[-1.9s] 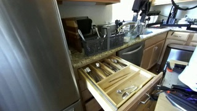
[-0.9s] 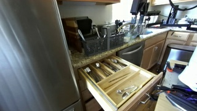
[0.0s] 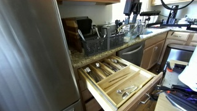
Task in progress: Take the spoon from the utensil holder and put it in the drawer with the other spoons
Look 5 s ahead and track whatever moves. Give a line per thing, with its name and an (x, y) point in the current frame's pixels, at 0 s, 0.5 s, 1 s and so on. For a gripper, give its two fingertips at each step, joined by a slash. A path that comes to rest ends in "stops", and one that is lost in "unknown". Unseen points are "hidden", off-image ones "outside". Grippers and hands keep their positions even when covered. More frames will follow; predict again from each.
gripper: (133, 22)/(126, 23) (128, 23)/(121, 24) (123, 23)/(117, 25) (118, 21)/(111, 23) (114, 23)/(107, 25) (113, 26)/(106, 28) (113, 27)/(106, 30) (111, 28)/(105, 31) (109, 27)/(103, 30) (108, 24)/(102, 27) (108, 25)/(102, 27)

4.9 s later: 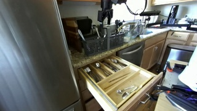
gripper: (108, 25)/(102, 27) (109, 27)/(102, 30) (109, 29)/(103, 32) (109, 30)/(102, 33) (106, 30)/(100, 34) (105, 31)/(99, 34) (105, 32)/(99, 35) (104, 32)/(98, 36) (102, 33)/(97, 36) (101, 34)/(98, 36) (101, 34)/(100, 34)

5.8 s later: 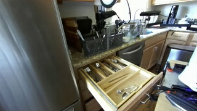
metal spoon: (98, 42) (98, 39) (98, 37) (100, 34) (101, 31) (102, 28) (104, 27) (106, 27) (106, 29) (106, 32) (107, 34)
gripper: (100, 33)/(100, 33) (100, 30)/(99, 31) (100, 28)/(99, 29) (102, 25)/(102, 25) (103, 23)/(102, 24) (103, 20)/(103, 20) (106, 17)/(105, 18) (108, 18)/(107, 18) (108, 19)/(107, 19) (108, 20)/(107, 21) (108, 22)/(108, 22)

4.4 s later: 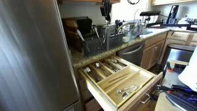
metal spoon: (106, 31) (107, 34) (107, 36) (108, 38) (108, 40) (109, 42) (108, 44) (105, 46) (105, 50) (104, 51) (104, 52)
gripper: (107, 20)/(107, 20) (108, 22)/(108, 22) (108, 25)/(108, 25) (108, 28)/(108, 29) (108, 30)/(108, 30) (108, 32)/(108, 33) (106, 34)/(107, 35) (103, 37)/(104, 37) (102, 41)/(102, 41) (101, 42)/(102, 42) (102, 43)/(102, 43)

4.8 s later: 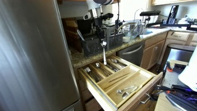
metal spoon: (104, 52) (104, 52) (105, 52) (106, 54) (106, 55) (106, 57) (106, 58) (105, 59) (105, 58) (105, 59) (106, 61)
gripper: (101, 43)/(102, 43) (101, 43)/(102, 43) (101, 44)/(102, 44) (102, 46)/(103, 46) (103, 48)/(103, 48) (103, 50)/(103, 50) (102, 51)/(103, 51) (101, 52)/(102, 52) (101, 51)/(101, 51) (101, 52)/(101, 52) (101, 53)/(101, 53)

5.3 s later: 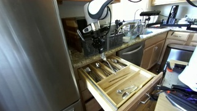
metal spoon: (108, 63) (109, 69) (110, 74) stops
gripper: (100, 53)/(101, 53) (100, 53)/(102, 53) (100, 53)/(102, 53) (99, 53)/(103, 53) (96, 51)/(103, 51) (96, 50)/(102, 51) (96, 50)/(101, 51) (97, 48)/(101, 49) (99, 50)/(102, 50) (100, 51)/(102, 52) (103, 52)/(104, 53)

